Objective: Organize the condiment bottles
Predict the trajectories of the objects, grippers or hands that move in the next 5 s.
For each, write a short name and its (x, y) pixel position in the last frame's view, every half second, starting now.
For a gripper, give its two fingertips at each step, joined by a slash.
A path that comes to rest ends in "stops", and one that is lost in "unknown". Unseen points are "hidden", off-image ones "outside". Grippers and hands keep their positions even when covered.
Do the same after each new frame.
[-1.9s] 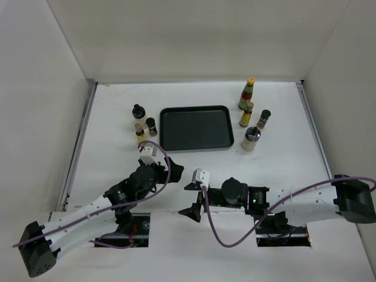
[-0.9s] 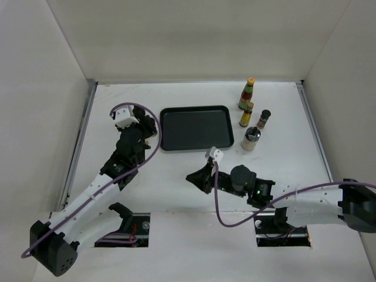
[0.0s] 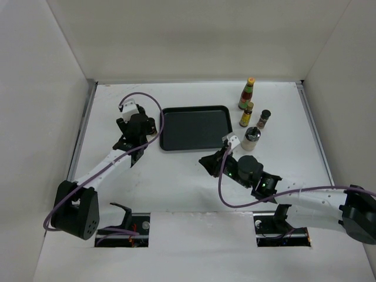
small yellow-label bottle: hidden (141, 135) (169, 114) hidden hidden (172, 110) (172, 110) (172, 110) (172, 110) hidden (172, 110)
robot's left gripper: (131, 127)/(143, 123) (132, 125)/(138, 122) (162, 100)/(168, 99) (164, 99)/(170, 98) (166, 96)/(175, 94) (153, 94)/(173, 91) (140, 125)/(156, 121) (144, 122)/(157, 119) (146, 119)/(155, 117) (184, 102)/(192, 101) (184, 103)/(192, 103)
robot's right gripper: (199, 160)/(201, 158) (200, 159)/(205, 156) (205, 154)/(211, 150) (205, 153)/(211, 150) (205, 153)/(211, 150) (205, 153)/(212, 150) (205, 154)/(212, 150) stops

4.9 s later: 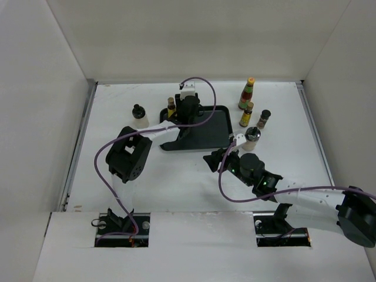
white bottle with black cap: (140, 116) (140, 116) (140, 116) hidden hidden (140, 116) (139, 112) (179, 108) (204, 108) stops
robot's left gripper: (184, 104)/(192, 104) (184, 105)/(192, 105) (184, 102)/(200, 102) (144, 98)/(161, 93) (130, 116)/(145, 110) (134, 111)/(145, 107) (130, 112)/(141, 107) (164, 90)/(178, 87) (201, 100)/(213, 101) (203, 98)/(214, 99) (200, 101)/(213, 102)
robot's right gripper: (203, 156)/(211, 152) (203, 157)/(211, 153) (204, 155)/(211, 151) (203, 156)/(211, 152) (190, 169)/(200, 162) (190, 169)/(200, 162) (194, 163)/(204, 156) (199, 162)/(203, 159) (189, 184)/(194, 176) (229, 150)/(235, 149) (228, 149)/(239, 149)

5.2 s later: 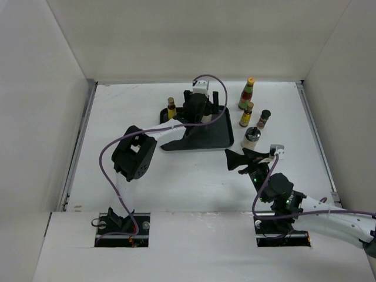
wide shaker jar with shiny lid: (251, 139) (251, 139) (251, 139) (251, 139) (232, 138) (200, 136) (173, 135) (170, 134) stops
robot's left gripper: (198, 101)/(217, 102) (184, 97)/(191, 96) (134, 139)/(141, 134) (130, 149)/(143, 139) (132, 148)/(146, 138) (130, 149)/(144, 138) (127, 151)/(141, 139) stops
robot's right gripper: (226, 149)/(242, 148) (242, 138)/(245, 138) (247, 124)/(268, 130) (245, 131)/(264, 135) (246, 131)/(260, 135) (199, 116)/(214, 115) (166, 133)/(179, 129) (164, 132)/(180, 126) (235, 94)/(252, 97) (243, 103)/(256, 105) (247, 104)/(254, 105)

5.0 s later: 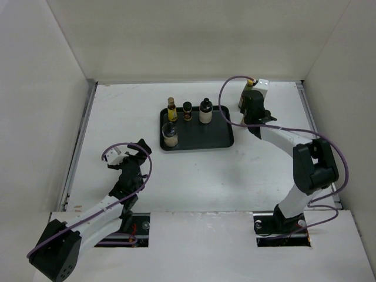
small yellow-label bottle: (246, 115) (213, 122) (188, 134) stops
small black-capped spice jar: (264, 119) (264, 119) (264, 119) hidden hidden hidden (217, 118) (202, 132) stops
robot's right gripper: (247, 104)/(254, 105) (197, 112)/(203, 111) (181, 123)/(190, 120) (214, 101)/(233, 102) (262, 108)/(278, 115) (263, 109)/(271, 113) (215, 109)/(224, 110) (199, 123)/(207, 122) (195, 124)/(212, 122) (245, 72)/(264, 76) (243, 81)/(261, 83)

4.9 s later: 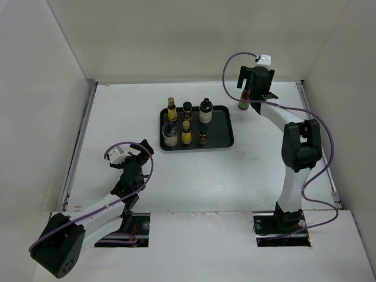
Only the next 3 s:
red sauce bottle with yellow cap: (247, 94) (247, 94) (239, 104) (225, 120) (220, 125) stops
robot's right gripper: (244, 79)/(262, 82) (248, 81)/(255, 82) (232, 84)/(240, 84) (219, 111)/(227, 110) (212, 112)/(231, 111) (230, 115)/(251, 118) (259, 134)/(274, 145)

